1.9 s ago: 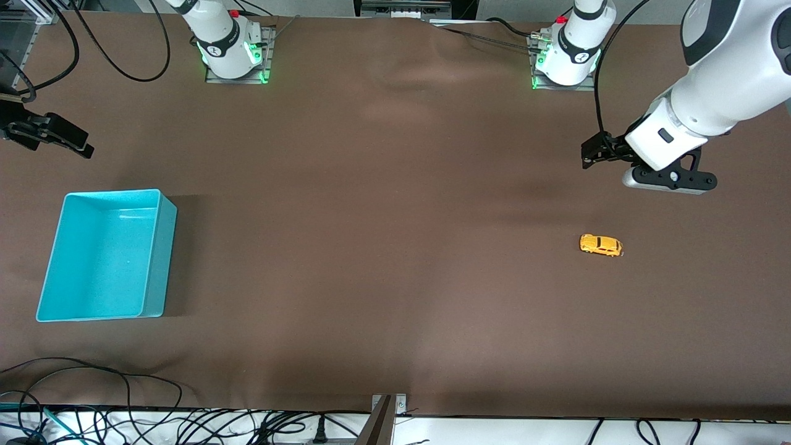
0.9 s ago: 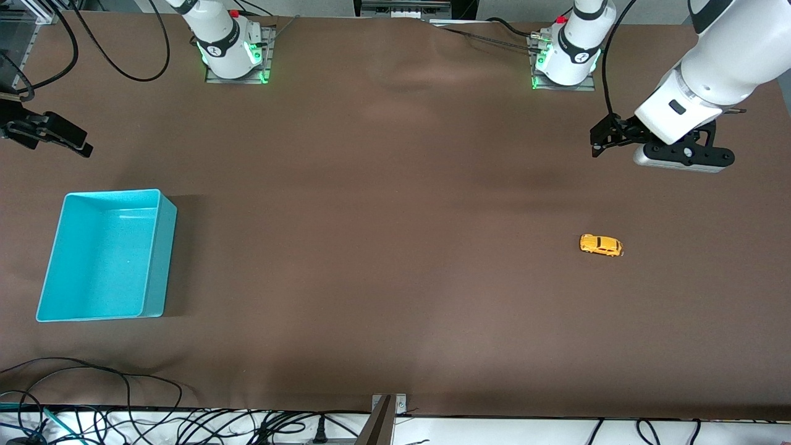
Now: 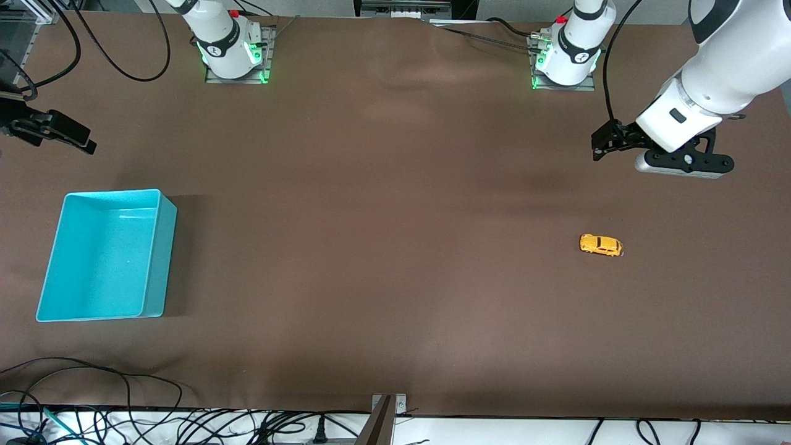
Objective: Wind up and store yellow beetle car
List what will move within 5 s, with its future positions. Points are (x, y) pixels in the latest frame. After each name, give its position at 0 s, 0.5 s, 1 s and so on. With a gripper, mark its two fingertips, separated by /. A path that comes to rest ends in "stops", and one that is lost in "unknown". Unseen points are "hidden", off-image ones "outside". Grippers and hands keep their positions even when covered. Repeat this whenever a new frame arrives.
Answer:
robot's left gripper: (597, 156)/(643, 160) (597, 156)/(643, 160) (597, 156)/(643, 160) (597, 156)/(643, 160) (597, 156)/(644, 161) (598, 156)/(644, 161) (598, 156)/(644, 161) (601, 157)/(647, 161) (613, 163)/(660, 170) (628, 184)/(665, 210) (628, 214)/(645, 250)
robot's right gripper: (42, 142)/(91, 149) (44, 142)/(92, 148) (45, 142)/(93, 148) (45, 142)/(93, 148) (43, 141)/(90, 147) (41, 139)/(85, 143) (34, 145)/(78, 146) (24, 145)/(69, 144) (14, 147)/(58, 143) (14, 150)/(58, 146) (15, 153)/(59, 150)

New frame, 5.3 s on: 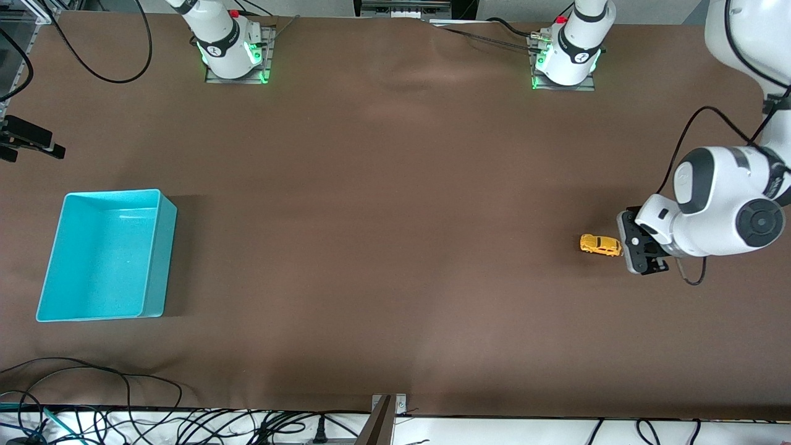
yellow beetle toy car: (601, 245) (601, 245) (601, 244) (591, 241) (575, 237) (562, 235) (567, 238) (596, 240) (632, 240) (654, 239) (649, 237)
robot's left gripper: (624, 224)/(632, 260) (609, 227)/(611, 260) (607, 228)/(606, 256) (604, 237)/(604, 250) (586, 231)/(586, 245) (563, 228)/(563, 242) (568, 230)/(568, 244) (600, 233)/(600, 247) (636, 234)/(637, 248) (660, 231)/(661, 245) (663, 228)/(664, 246)
robot's right gripper: (18, 158)/(62, 154) (23, 164)/(67, 160) (29, 160)/(74, 158) (57, 154)/(105, 156) (71, 152)/(120, 154) stops

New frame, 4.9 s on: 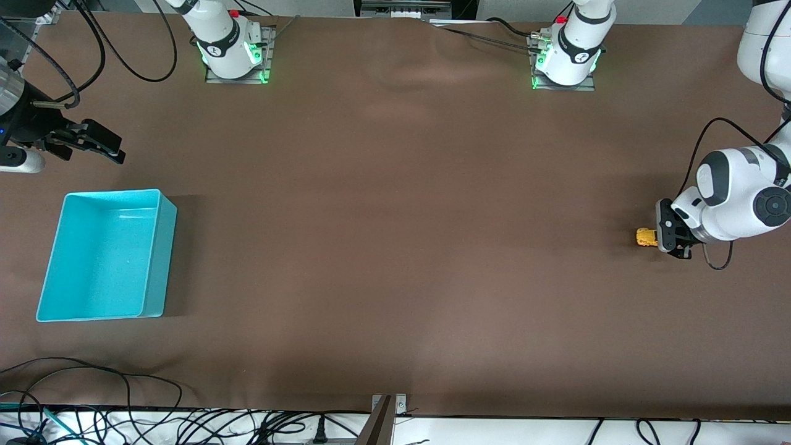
yellow beetle toy car: (656, 239) (596, 234) (451, 236) (280, 250) (205, 265) stops
robot's left gripper: (662, 231)/(663, 245) (670, 217)/(669, 250) (689, 210)/(692, 247) (709, 198)/(717, 236) (714, 186)/(733, 222) (687, 184)/(716, 213) (672, 162)/(715, 183) (670, 139)/(718, 152) (672, 132)/(721, 142) (673, 132)/(722, 142) (668, 137)/(716, 148)
robot's right gripper: (71, 156)/(119, 158) (72, 156)/(120, 159) (75, 158)/(123, 161) (85, 164)/(131, 166) (108, 173)/(154, 170) (134, 201)/(177, 185) (154, 223)/(191, 199) (158, 246)/(185, 217) (172, 261)/(193, 230) (183, 271)/(201, 240) (189, 276)/(206, 246)

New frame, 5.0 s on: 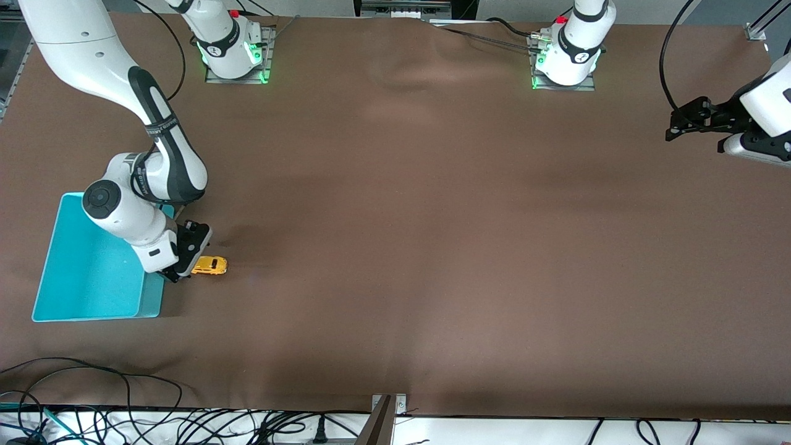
yellow beetle toy car: (205, 265) (205, 265) (206, 268) (182, 267) (156, 263) (126, 258) (119, 255) (123, 254) (126, 256) stops
robot's left gripper: (669, 136)/(716, 147) (676, 140)/(725, 151) (675, 147)/(723, 158) (680, 157)/(729, 168) stops
robot's right gripper: (189, 276)/(206, 246) (196, 277)/(211, 250) (200, 276)/(208, 261) (184, 276)/(191, 259) (139, 274)/(145, 255) (109, 268)/(114, 250) (119, 263)/(121, 246) (122, 263)/(125, 247) (129, 266)/(132, 251) (125, 276)/(132, 244) (88, 272)/(104, 237)

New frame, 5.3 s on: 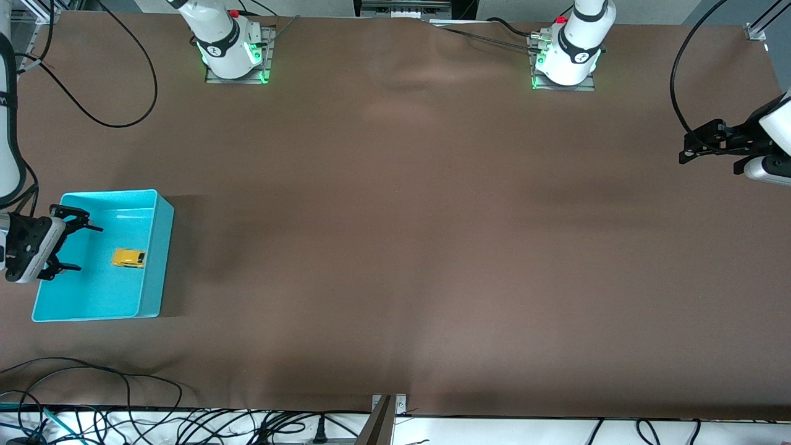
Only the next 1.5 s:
robot's right gripper: (82, 266)/(101, 231) (90, 258)/(119, 223) (101, 254)/(137, 224) (115, 217)/(161, 205)

